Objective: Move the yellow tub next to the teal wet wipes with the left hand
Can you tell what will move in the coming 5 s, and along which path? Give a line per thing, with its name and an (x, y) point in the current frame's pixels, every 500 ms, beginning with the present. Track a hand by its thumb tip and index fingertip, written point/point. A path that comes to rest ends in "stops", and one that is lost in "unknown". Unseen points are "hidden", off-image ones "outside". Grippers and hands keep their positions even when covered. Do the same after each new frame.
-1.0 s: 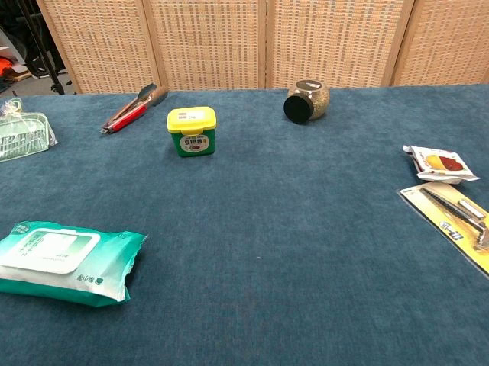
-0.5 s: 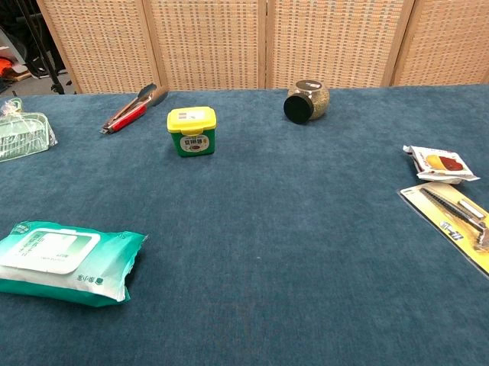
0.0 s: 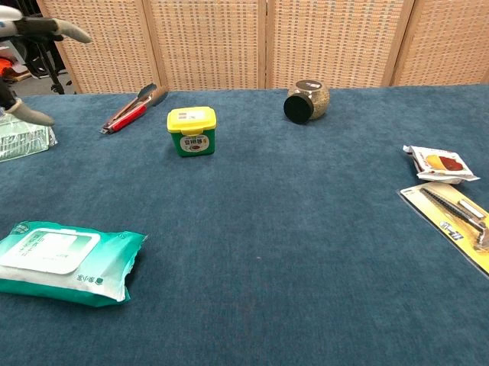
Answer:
green tub with yellow lid: (192, 131) (192, 131) (192, 131) (179, 125) (145, 108) (67, 133) (12, 185) (5, 204) (5, 204) (4, 205) (1, 208)
left robot hand: (52, 122)/(90, 40) (157, 126)/(183, 63) (178, 136)/(197, 83) (173, 141)/(191, 90) (137, 123)/(157, 77) (49, 150)/(81, 103) (0, 197)/(21, 151) (0, 207)/(11, 153) outside outside outside

